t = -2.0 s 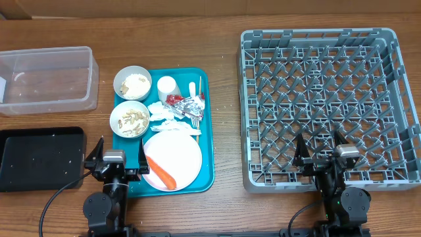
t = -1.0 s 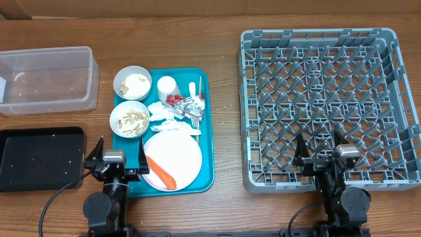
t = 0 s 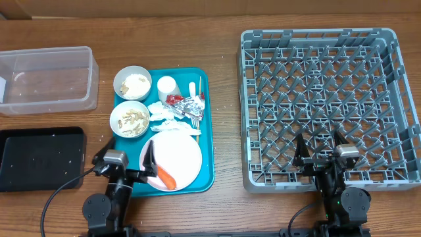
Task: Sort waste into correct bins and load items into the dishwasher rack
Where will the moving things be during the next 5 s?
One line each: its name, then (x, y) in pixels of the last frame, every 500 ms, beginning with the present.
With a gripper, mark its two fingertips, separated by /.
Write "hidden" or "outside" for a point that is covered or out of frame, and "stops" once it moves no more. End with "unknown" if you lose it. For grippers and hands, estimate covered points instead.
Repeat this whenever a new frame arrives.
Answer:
white bowl: (130, 119) (130, 119) (130, 119) (130, 119) (130, 119) (130, 119) (130, 119) (130, 119) (129, 119) (128, 115) (116, 108)
peanut shell scraps: (132, 122) (132, 122) (132, 122) (132, 122) (132, 122) (132, 123) (132, 123) (132, 123) (131, 123) (129, 118) (115, 112)
robot's left gripper: (116, 137)/(150, 140) (132, 132)/(163, 145) (120, 121)/(151, 118) (129, 127)/(158, 117) (129, 120)/(159, 113) (132, 122)/(158, 116) (138, 118)/(160, 116) (139, 117)/(153, 116) (143, 117)/(147, 117) (144, 112)/(144, 112) (137, 100)/(137, 100)

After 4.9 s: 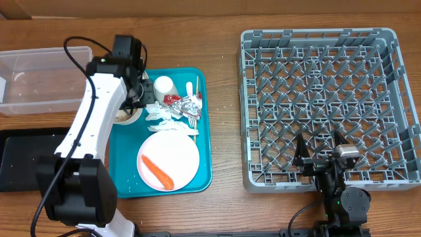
white bowl: (124, 107) (85, 115) (51, 135) (47, 142) (45, 145) (53, 141) (42, 151) (35, 151) (32, 147) (30, 144) (28, 142)
peanut shell scraps: (123, 111) (82, 120) (51, 136) (45, 145) (42, 151) (52, 153) (49, 166) stops
robot's left gripper: (140, 102)/(140, 102) (100, 104)/(100, 104) (61, 117)/(61, 116) (54, 130)/(54, 130) (38, 132)/(38, 132) (43, 129)/(43, 129) (28, 142)/(28, 142) (22, 146)/(22, 146) (18, 140)/(18, 140) stops

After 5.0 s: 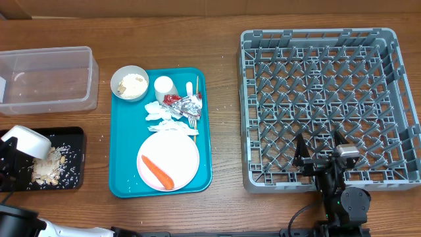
white bowl: (28, 142) (37, 128) (76, 121) (109, 118) (135, 122) stops
robot's left gripper: (16, 139)/(16, 138) (28, 118)/(28, 118) (107, 101)/(107, 101) (127, 111)/(127, 111) (139, 112)/(141, 111) (131, 106)/(148, 101) (128, 94)/(143, 94) (130, 86)/(145, 88) (136, 88)/(150, 90) (137, 89)/(148, 91) (138, 90)/(146, 91)

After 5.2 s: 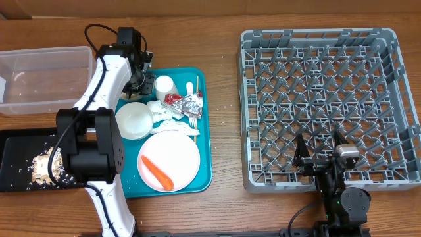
grey bowl: (130, 83) (130, 83) (129, 84) (127, 83) (123, 76) (99, 78) (74, 98) (48, 121) (36, 138) (44, 140) (45, 140)
white rice: (132, 86) (132, 86) (132, 87) (128, 87) (122, 79) (98, 81) (72, 102) (47, 124) (35, 144) (43, 153) (46, 155)
robot's left gripper: (138, 90)/(147, 91) (138, 90)/(147, 91) (139, 90)/(147, 91) (143, 92)/(143, 92) (137, 72)/(137, 72) (114, 69)/(114, 69) (45, 86)/(46, 86) (27, 109)/(27, 109) (32, 126)/(32, 126) (32, 127)/(32, 127) (32, 133)/(32, 133)

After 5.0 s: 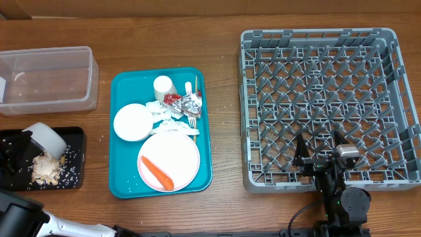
grey bowl: (45, 140) (41, 136) (40, 133) (41, 133) (41, 132) (45, 128) (49, 125) (58, 118) (88, 99) (119, 80) (126, 78)
robot's left gripper: (31, 132)/(31, 132) (28, 129)/(28, 129) (25, 128)/(25, 128) (23, 127)/(23, 127) (22, 128)/(22, 128) (22, 130)/(21, 130) (25, 131)/(25, 131) (42, 101)/(42, 101) (99, 70)/(99, 70) (134, 65)/(134, 65) (140, 71)/(140, 71)

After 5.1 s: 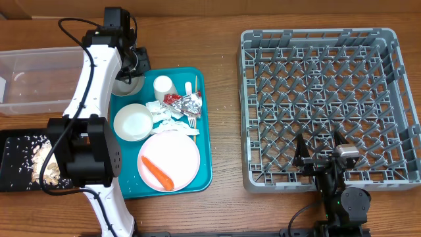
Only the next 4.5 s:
grey bowl: (126, 78) (131, 76) (133, 80) (135, 83) stops
robot's left gripper: (140, 71)/(140, 71) (146, 70)/(146, 70) (143, 73)/(148, 72) (126, 80)/(151, 75) (115, 98)/(149, 87) (118, 139)/(150, 117) (147, 173)/(172, 150) (145, 172)/(169, 151) (149, 175)/(172, 153) (156, 168)/(167, 157)

